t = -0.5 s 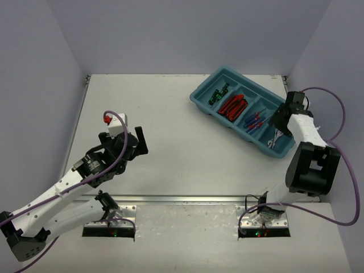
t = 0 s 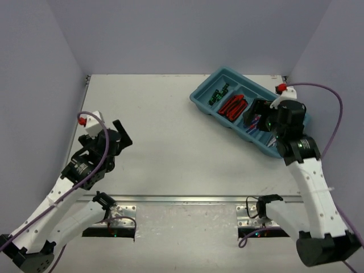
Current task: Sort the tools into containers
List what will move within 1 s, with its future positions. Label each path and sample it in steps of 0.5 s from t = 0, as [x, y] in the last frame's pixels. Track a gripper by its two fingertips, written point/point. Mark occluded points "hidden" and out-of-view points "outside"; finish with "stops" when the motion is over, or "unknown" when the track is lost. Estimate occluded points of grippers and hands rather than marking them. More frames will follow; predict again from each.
robot's left gripper: [102, 142]/[124, 134] [97, 142]/[118, 132] [94, 143]/[115, 134]
robot's right gripper: [245, 113]/[266, 117] [253, 136]/[276, 137] [251, 141]/[273, 141]

